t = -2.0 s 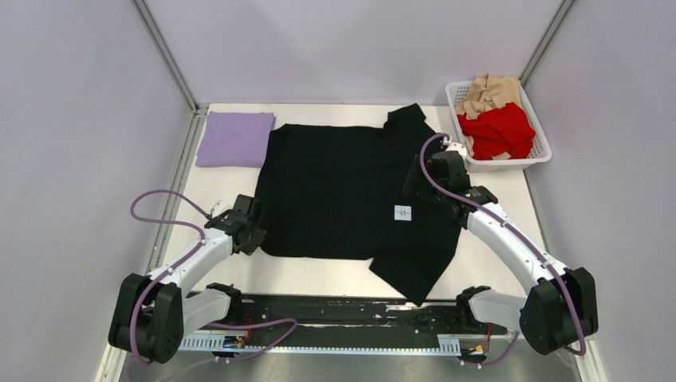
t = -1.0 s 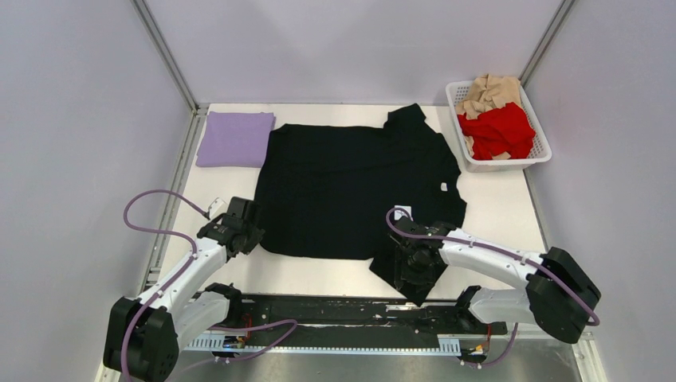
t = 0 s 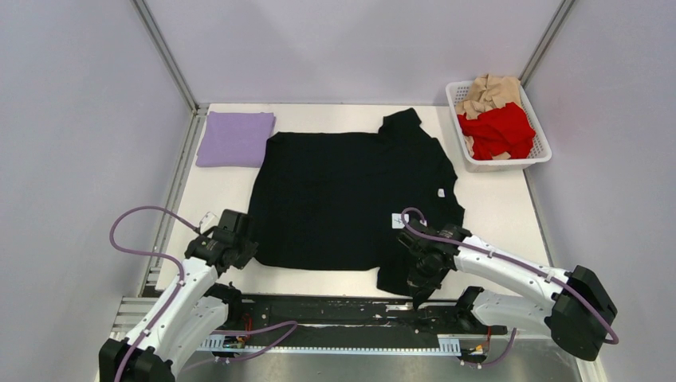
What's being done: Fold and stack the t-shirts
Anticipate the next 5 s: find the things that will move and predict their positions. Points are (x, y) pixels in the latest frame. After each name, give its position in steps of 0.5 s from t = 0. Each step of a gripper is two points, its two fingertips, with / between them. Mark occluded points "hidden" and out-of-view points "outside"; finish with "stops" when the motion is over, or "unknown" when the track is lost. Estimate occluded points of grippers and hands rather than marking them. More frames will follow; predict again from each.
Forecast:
black t-shirt: (360, 204) (359, 192) (360, 181) (358, 177) (357, 175) (357, 175) (357, 175) (357, 175) (357, 175) (359, 184) (366, 222)
robot's left gripper: (251, 253)/(251, 253) (256, 231)/(256, 231) (257, 210)/(257, 210) (257, 198)/(257, 198) (246, 200)/(262, 176) (258, 184)/(277, 164) (271, 205)/(292, 188) (270, 205)/(290, 187) (277, 196)/(298, 180) (284, 206)/(306, 192) (284, 247)/(307, 233)
robot's right gripper: (413, 293)/(413, 294) (407, 239)/(408, 239) (417, 199)/(418, 199) (417, 180)/(418, 181) (408, 147)/(424, 149) (400, 162)/(429, 169) (386, 173)/(412, 179) (402, 153)/(428, 161) (380, 169)/(408, 174) (388, 200)/(415, 209) (398, 240)/(427, 252)

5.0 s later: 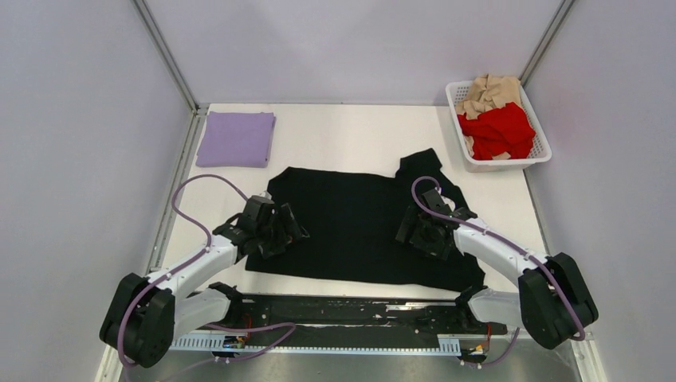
robot's left gripper: (284, 249)/(307, 235) (283, 256)/(307, 242) (281, 210)/(308, 199) (276, 180)/(300, 169) (264, 171)/(286, 160) (269, 171)/(284, 165) (265, 180)/(279, 174) (275, 179)/(275, 179) (272, 184)/(272, 184) (273, 176)/(273, 176) (273, 175)/(273, 175)
robot's right gripper: (399, 242)/(428, 255) (404, 243)/(433, 256) (402, 215)/(431, 225) (403, 214)/(432, 223) (402, 218)/(431, 227) (402, 219)/(431, 227) (402, 218)/(431, 227) (406, 216)/(435, 225) (415, 158)/(440, 170) (410, 150)/(425, 154) (415, 157)/(420, 158)

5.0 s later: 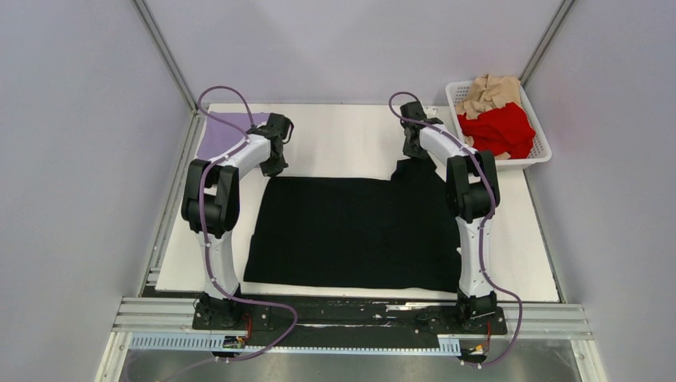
black t-shirt: (365, 230) (365, 230) (365, 236) (365, 246) (364, 250) (364, 251) (363, 251) (363, 251) (361, 251) (361, 250) (358, 232)
robot's left gripper: (273, 175)/(273, 175) (273, 178)/(273, 178) (270, 189)/(270, 189) (268, 207)/(268, 207) (262, 221)/(262, 221) (238, 229)/(266, 218) (270, 215)/(297, 204) (270, 244)/(296, 234) (258, 241)/(286, 231) (279, 228)/(304, 218) (279, 240)/(304, 230)
robot's right gripper: (415, 157)/(420, 158) (424, 157)/(425, 157) (435, 183)/(436, 184) (442, 218)/(443, 218) (443, 245)/(443, 245) (422, 260)/(448, 269) (406, 232)/(436, 246) (382, 258)/(410, 268) (383, 249)/(409, 258) (409, 247)/(433, 268) (410, 208)/(431, 230)

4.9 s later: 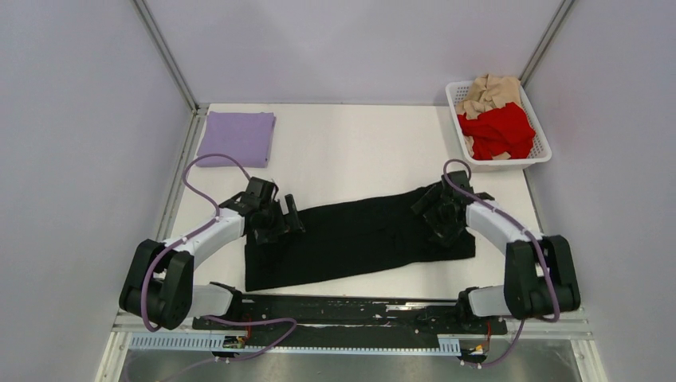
black t-shirt: (359, 236) (354, 207) (354, 202) (355, 204) (355, 204) (355, 204) (355, 204) (354, 204) (352, 205) stops
robot's left gripper: (278, 240)/(304, 230) (303, 248)/(327, 242) (343, 254)/(366, 257) (330, 262)/(356, 269) (318, 270)/(340, 277) (316, 277)/(331, 283) (315, 277)/(324, 280) (312, 278)/(313, 278) (298, 283)/(298, 283) (300, 288)/(300, 288) (302, 292)/(302, 292)
robot's right gripper: (411, 216)/(432, 239) (385, 143)/(405, 159) (356, 122)/(376, 132) (369, 130)/(394, 137) (354, 222)/(381, 227) (351, 229)/(377, 235) (350, 228)/(377, 235) (351, 228)/(377, 235) (351, 228)/(377, 235) (352, 243)/(379, 243) (372, 300)/(392, 298)

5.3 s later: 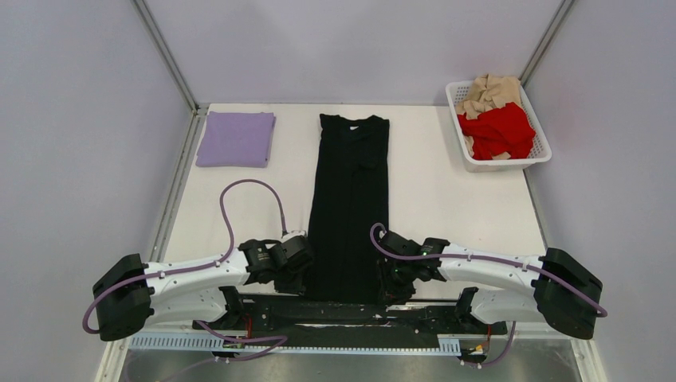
black t-shirt: (350, 210) (352, 204) (352, 185) (352, 177) (352, 173) stops
robot's left gripper: (302, 292)/(302, 292) (314, 269)/(314, 269) (320, 206)/(320, 206) (319, 176)/(319, 176) (318, 169)/(318, 169) (303, 165)/(329, 162) (288, 218)/(313, 211) (281, 228)/(306, 220) (286, 227)/(310, 219) (297, 219)/(313, 214) (315, 212)/(315, 212)
robot's right gripper: (379, 305)/(386, 304) (377, 284)/(378, 284) (382, 217)/(382, 217) (386, 185)/(387, 185) (386, 175)/(387, 175) (377, 168)/(401, 176) (347, 190)/(368, 192) (312, 169)/(330, 170) (318, 160)/(335, 163) (353, 176)/(375, 177) (378, 211)/(403, 218)

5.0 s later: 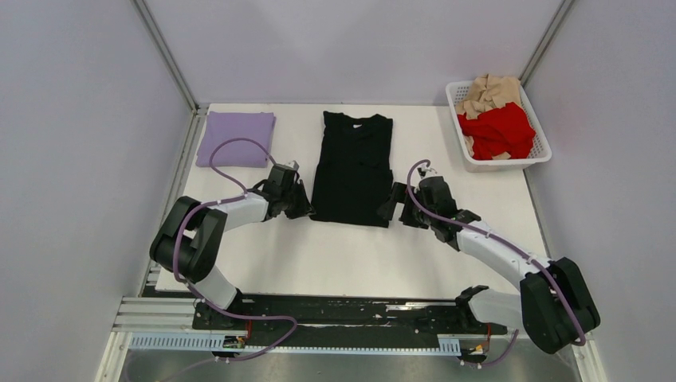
black t-shirt: (354, 171) (354, 171) (350, 187) (336, 203) (335, 201) (335, 196) (334, 190) (333, 188) stops
robot's left gripper: (315, 212)/(315, 212) (315, 213)/(315, 213) (306, 227)/(306, 227) (290, 220)/(290, 220) (289, 188)/(289, 188) (293, 167)/(293, 167) (296, 162)/(296, 162) (283, 150)/(307, 141) (307, 157)/(327, 149) (305, 162)/(325, 153) (297, 159)/(318, 150)
robot's right gripper: (378, 211)/(403, 217) (382, 220)/(391, 223) (381, 236)/(381, 237) (379, 223)/(379, 223) (379, 191)/(379, 192) (378, 169)/(378, 170) (375, 164)/(376, 164) (369, 141)/(387, 151) (347, 143)/(363, 153) (345, 148)/(359, 160) (347, 145)/(364, 155)

